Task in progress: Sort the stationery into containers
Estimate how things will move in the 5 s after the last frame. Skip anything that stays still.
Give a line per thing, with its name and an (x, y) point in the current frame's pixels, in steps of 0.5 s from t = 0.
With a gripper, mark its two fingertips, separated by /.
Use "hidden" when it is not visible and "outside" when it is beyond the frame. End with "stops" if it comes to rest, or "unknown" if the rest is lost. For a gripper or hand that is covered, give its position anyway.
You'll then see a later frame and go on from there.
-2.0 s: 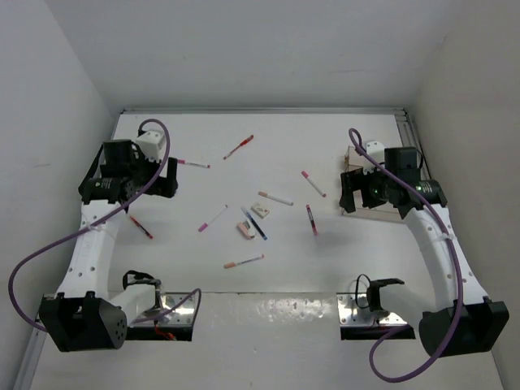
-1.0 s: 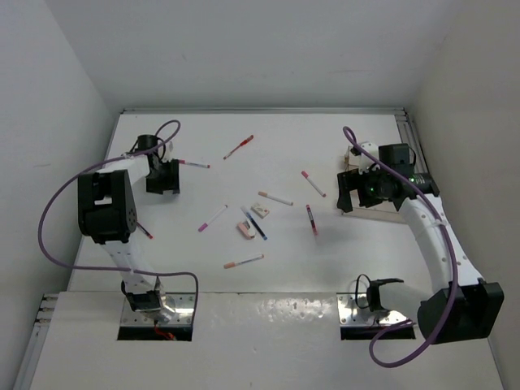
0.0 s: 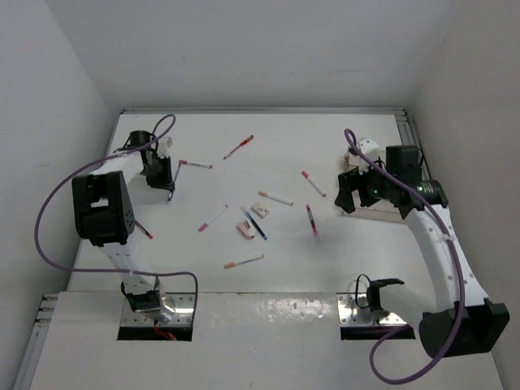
blue and clear pen: (175, 181) (216, 181) (229, 203) (231, 206) (231, 206) hidden hidden (371, 171) stops
robot's left gripper: (172, 188)/(174, 188) (209, 185)/(210, 186) (223, 209)/(224, 209) (224, 214)/(225, 215) (218, 210)/(228, 218) (205, 178)/(220, 186) (204, 180)/(219, 186) (198, 171)/(215, 176) (200, 134)/(215, 140) (236, 140)/(246, 147) (230, 145)/(237, 150)
robot's right gripper: (336, 201)/(358, 189) (296, 196)/(299, 165) (253, 226)/(236, 209) (240, 217)/(228, 206) (237, 198)/(236, 197) (357, 149)/(357, 147) (388, 150)/(388, 149) (383, 164)/(384, 159) (382, 163)/(386, 152) (381, 152)/(392, 145) (371, 172)/(380, 169)

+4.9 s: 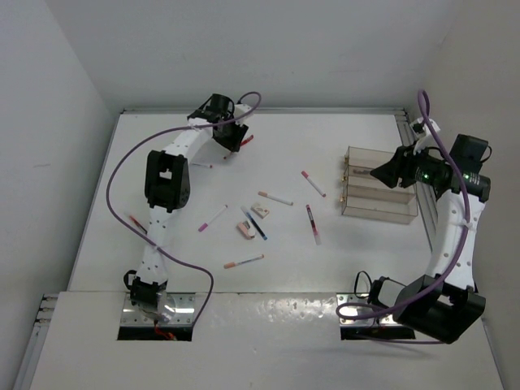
red pen: (239, 147) (239, 147) (242, 150) (256, 112) (268, 85) (268, 91) (277, 99) (344, 135) (378, 158) (387, 168) (387, 169)
robot's left gripper: (230, 144)/(239, 150) (230, 154)/(234, 158) (233, 163)/(233, 163) (251, 90)/(251, 90) (264, 107)/(264, 107) (264, 111)/(264, 111) (264, 117)/(264, 118) (224, 109)/(240, 114) (218, 139)/(237, 146) (213, 156)/(233, 163) (207, 151)/(228, 158)
robot's right gripper: (372, 171)/(382, 167) (368, 172)/(376, 169) (350, 153)/(358, 151) (291, 86)/(301, 80) (262, 86)/(272, 80) (267, 82)/(271, 81) (262, 87)/(264, 87) (340, 135)/(341, 133) (378, 153)/(379, 152) (376, 160)/(378, 150) (329, 155)/(335, 148)

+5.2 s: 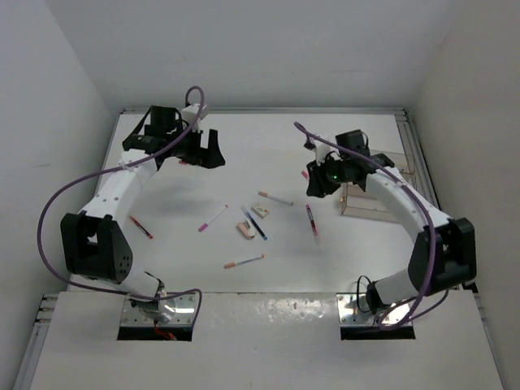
dark pink gel pen: (313, 224) (313, 224) (312, 224) (300, 194) (278, 144) (266, 140) (262, 151) (259, 168) (260, 183) (258, 191) (258, 194)
robot's left gripper: (203, 155)/(224, 161) (194, 158)/(218, 165) (194, 162)/(217, 169) (205, 164)/(224, 173) (248, 149)/(260, 163) (266, 143)/(274, 153) (263, 148)/(264, 149) (262, 189)/(262, 189) (261, 204)/(261, 203) (260, 211)/(260, 211) (260, 210)/(260, 210)
robot's right gripper: (308, 192)/(313, 188) (303, 217)/(308, 215) (306, 221)/(313, 218) (304, 208)/(305, 208) (272, 131)/(273, 131) (265, 127)/(266, 128) (282, 130)/(289, 130) (287, 182)/(290, 160) (268, 210)/(262, 199) (265, 203)/(260, 193) (258, 196)/(255, 191)

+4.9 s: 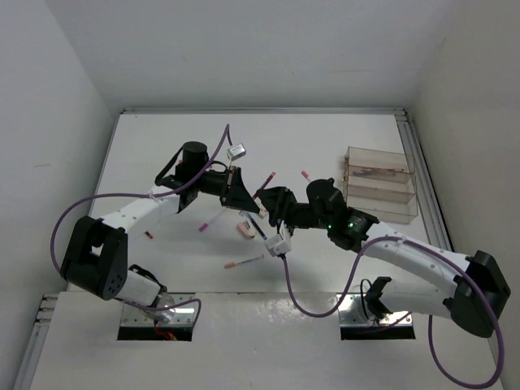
dark pink gel pen: (258, 193) (258, 194) (321, 170) hidden hidden hidden hidden (383, 167) (383, 167) hidden hidden
robot's left gripper: (260, 210)/(260, 210) (260, 211)/(261, 209) (244, 182)/(248, 179) (239, 179)/(246, 176) (236, 178)/(243, 175) (233, 179)/(241, 176) (215, 171)/(230, 184) (235, 198)/(234, 204) (249, 202)/(245, 209) (249, 208)/(242, 218) (246, 212)/(245, 214)
robot's right gripper: (260, 200)/(256, 193) (258, 189)/(257, 188) (322, 167)/(322, 165) (379, 168)/(379, 167) (384, 165)/(384, 163) (385, 165)/(387, 157) (375, 170)/(379, 161) (350, 192)/(357, 183) (346, 203)/(355, 195) (347, 199)/(356, 192) (348, 190)/(357, 182)

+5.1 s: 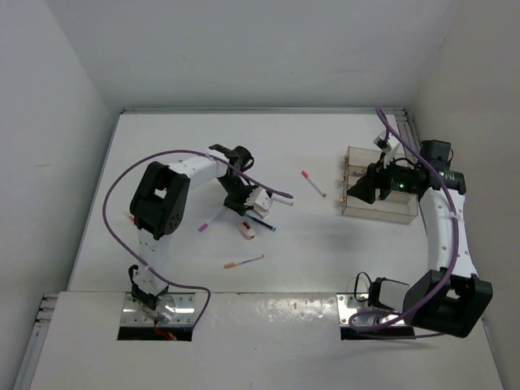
dark blue gel pen: (258, 220) (268, 217) (278, 217) (285, 217) (310, 205) (363, 176) (390, 157) (384, 158) (378, 164) stops
robot's left gripper: (246, 212)/(244, 215) (261, 184)/(259, 188) (268, 202)/(266, 205) (272, 202)/(270, 205) (280, 187)/(266, 208) (244, 156)/(252, 187) (224, 164)/(242, 180) (205, 156)/(226, 168) (233, 136)/(238, 149) (275, 146)/(280, 160) (226, 131)/(237, 147)
robot's right gripper: (347, 191)/(355, 182) (323, 198)/(328, 189) (294, 208)/(296, 202) (280, 216)/(283, 212) (279, 211)/(279, 211) (372, 176)/(373, 174) (386, 156)/(387, 155) (378, 155)/(380, 148) (370, 161)/(375, 153) (333, 162)/(342, 155) (307, 165)/(313, 159)

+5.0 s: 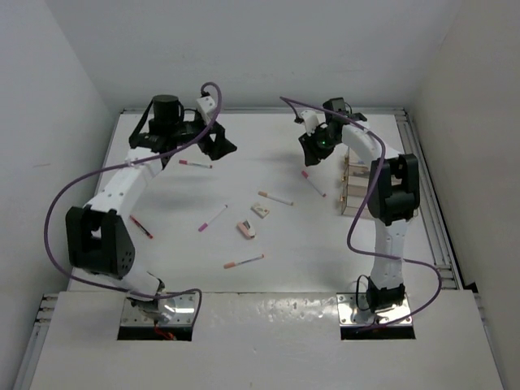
pink-capped white marker: (314, 184) (314, 184) (313, 184) (314, 186) (329, 177) (377, 179) (383, 179) (382, 185) stops
pink-capped white marker: (196, 164) (196, 164) (196, 164) (196, 164) hidden hidden hidden (196, 164) (196, 163) (198, 165) (207, 180)
robot's left gripper: (226, 131)/(237, 147) (228, 148)/(239, 165) (228, 151)/(240, 167) (227, 156)/(239, 172) (228, 159)/(239, 175) (228, 159)/(239, 177) (210, 152)/(224, 170) (192, 141)/(198, 156) (188, 147)/(194, 162) (193, 163)/(194, 165) (208, 180)/(208, 181)
robot's right gripper: (307, 165)/(313, 159) (309, 174)/(316, 168) (310, 186)/(314, 182) (313, 190)/(313, 189) (325, 171)/(325, 169) (381, 179)/(382, 178) (379, 185)/(380, 178) (371, 183)/(375, 171) (352, 193)/(357, 181) (347, 187)/(351, 177) (317, 191)/(320, 177)

